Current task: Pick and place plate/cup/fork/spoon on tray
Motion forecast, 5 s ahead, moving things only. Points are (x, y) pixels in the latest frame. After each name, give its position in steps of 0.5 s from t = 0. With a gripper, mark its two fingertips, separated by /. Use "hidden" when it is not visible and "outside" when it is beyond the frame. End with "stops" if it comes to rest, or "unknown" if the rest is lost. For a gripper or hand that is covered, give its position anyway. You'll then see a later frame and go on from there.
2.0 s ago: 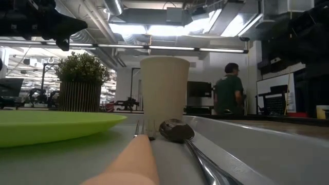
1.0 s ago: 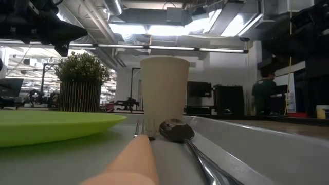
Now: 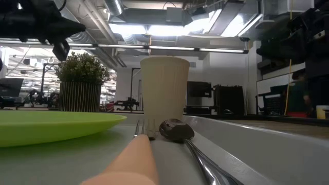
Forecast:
green plastic plate: (47, 127) (47, 127) (47, 127) (47, 127) (45, 127) (40, 126) stops
robot's left gripper: (84, 28)/(84, 28) (67, 41)/(67, 41) (4, 71)/(4, 71) (0, 111)/(0, 111) outside outside outside outside outside outside (61, 23)/(59, 22)

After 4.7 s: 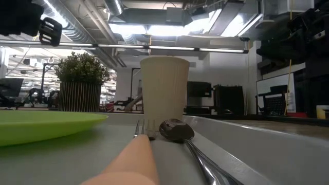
robot's left gripper: (44, 12)/(43, 12) (66, 24)/(65, 24) (67, 35)/(66, 35) (81, 50)/(80, 49) (81, 53)/(81, 53) (81, 45)/(80, 44) stops

